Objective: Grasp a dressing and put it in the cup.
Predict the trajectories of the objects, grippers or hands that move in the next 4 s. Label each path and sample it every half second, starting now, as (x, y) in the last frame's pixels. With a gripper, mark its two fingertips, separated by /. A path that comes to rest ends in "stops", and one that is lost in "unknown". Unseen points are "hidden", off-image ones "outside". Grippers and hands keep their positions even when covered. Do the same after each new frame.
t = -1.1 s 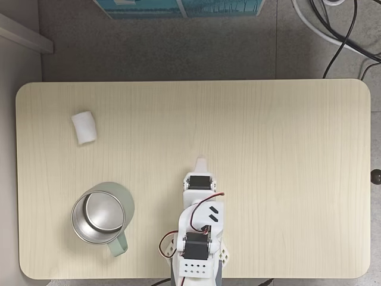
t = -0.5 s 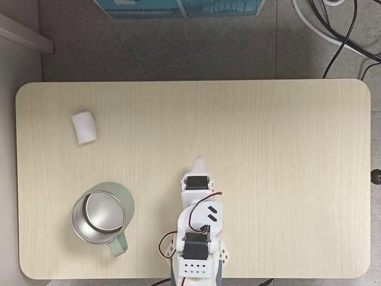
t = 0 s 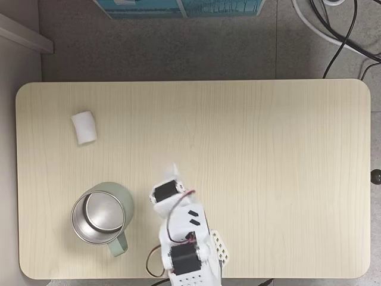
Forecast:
white gauze dressing: (85, 127) (85, 127) (85, 127) (85, 127) (85, 127) (79, 133) (77, 170) (97, 211) (102, 214)
white robot gripper: (167, 169)/(174, 163) (132, 155)/(146, 148) (97, 142)/(117, 133) (77, 133)/(98, 125) (78, 131)/(93, 127) (72, 138)/(87, 134) (70, 176)/(85, 171) (91, 217)/(106, 210) (96, 229)/(116, 221)

